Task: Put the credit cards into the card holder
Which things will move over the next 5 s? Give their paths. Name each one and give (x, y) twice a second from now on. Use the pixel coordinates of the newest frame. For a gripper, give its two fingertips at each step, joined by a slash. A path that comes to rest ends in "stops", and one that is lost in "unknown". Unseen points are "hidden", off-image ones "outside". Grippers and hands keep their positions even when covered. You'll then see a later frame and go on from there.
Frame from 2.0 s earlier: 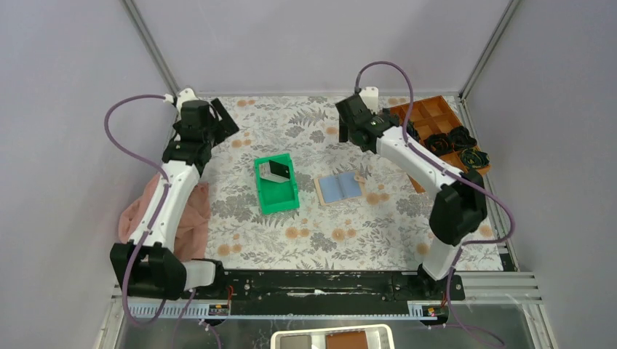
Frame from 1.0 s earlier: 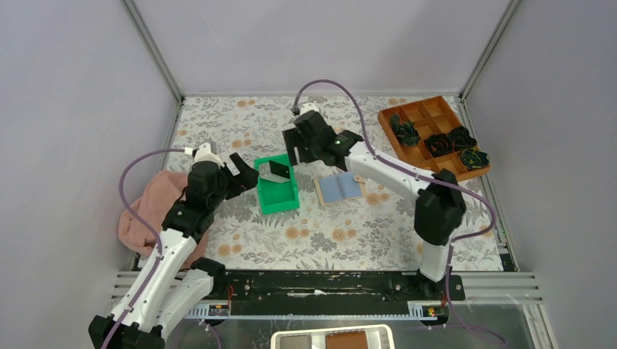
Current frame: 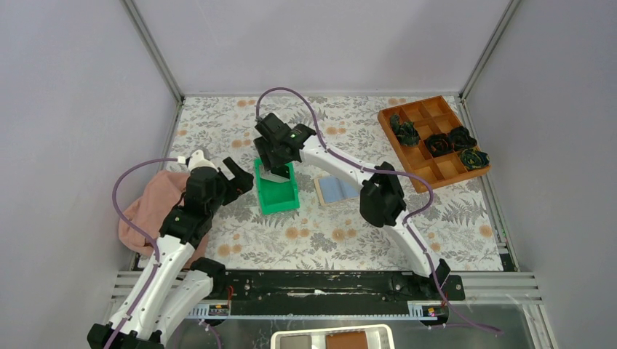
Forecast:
robot's right gripper: (268, 166)/(284, 159) (269, 170)/(284, 163) (270, 170)/(274, 168) stops

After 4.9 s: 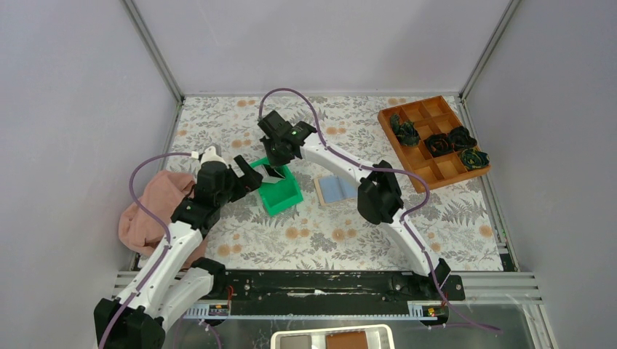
robot's left gripper: (240, 187)/(262, 176) (241, 185)/(263, 175) (241, 186)/(263, 175) (242, 185)/(264, 175) (242, 186)/(264, 175) (242, 188)/(263, 178) (248, 190)/(266, 181) (254, 194)/(262, 189) stops
robot's right gripper: (274, 166)/(274, 166) (275, 165)/(275, 165) (274, 163)/(274, 163) (272, 164)/(274, 164) (268, 166)/(275, 163) (265, 172)/(274, 170) (266, 173)/(270, 172) (266, 171)/(268, 170) (265, 171)/(269, 170) stops

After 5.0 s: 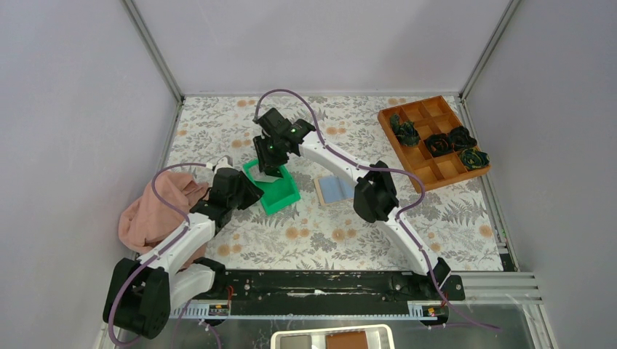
green plastic bin: (271, 185) (271, 185) (272, 184) (272, 183) (273, 183) (275, 182) (275, 182) (279, 181) stops
black credit card: (272, 171) (272, 171) (273, 170) (273, 169) (274, 169) (275, 168) (275, 168) (279, 166) (280, 166) (293, 159) (305, 182)
stack of grey cards: (263, 174) (263, 174) (264, 173) (264, 172) (266, 172) (268, 171) (268, 171) (271, 169) (274, 169) (275, 169) hidden
robot's left gripper: (259, 194)/(263, 191) (260, 194)/(264, 191) (260, 193)/(264, 191) (261, 192)/(264, 190) (261, 192)/(264, 190) (261, 191)/(265, 189) (261, 191)/(265, 189) (265, 188)/(269, 186) (255, 186)/(275, 176) (253, 172)/(274, 165) (275, 173)/(289, 173)
robot's right gripper: (261, 170)/(269, 168) (260, 174)/(269, 171) (262, 172)/(267, 170) (262, 170)/(266, 169) (265, 168)/(267, 167) (270, 164)/(271, 163) (279, 161)/(280, 160) (283, 160)/(283, 160) (285, 157)/(285, 157) (291, 143)/(291, 143) (318, 174)/(318, 174)

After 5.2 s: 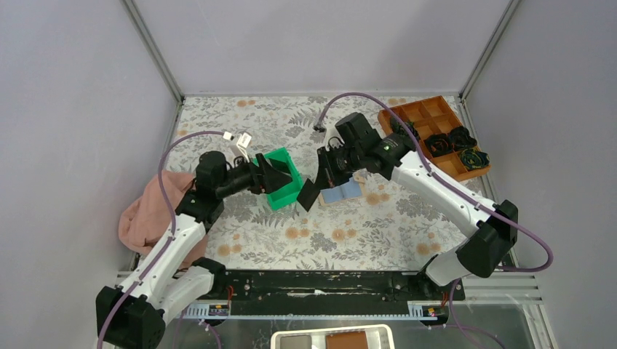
black credit card: (308, 195) (305, 190) (300, 190) (300, 191) (304, 192) (310, 183) (323, 183) (333, 186) (336, 184) stops
robot's left gripper: (282, 177)/(293, 179) (290, 183)/(298, 185) (296, 184)/(302, 185) (300, 185)/(301, 185) (302, 185)/(302, 185) (302, 177)/(302, 177) (329, 179)/(329, 179) (325, 186)/(325, 186) (333, 180)/(333, 180) (334, 183)/(334, 183) (333, 185)/(333, 185)
robot's right gripper: (316, 187)/(316, 187) (314, 181)/(314, 181) (309, 181)/(309, 181) (309, 180)/(309, 180) (310, 177)/(312, 178) (317, 167)/(323, 168) (344, 171)/(344, 171) (350, 182)/(350, 182) (352, 185)/(352, 185) (355, 187)/(355, 187) (357, 188)/(357, 188)

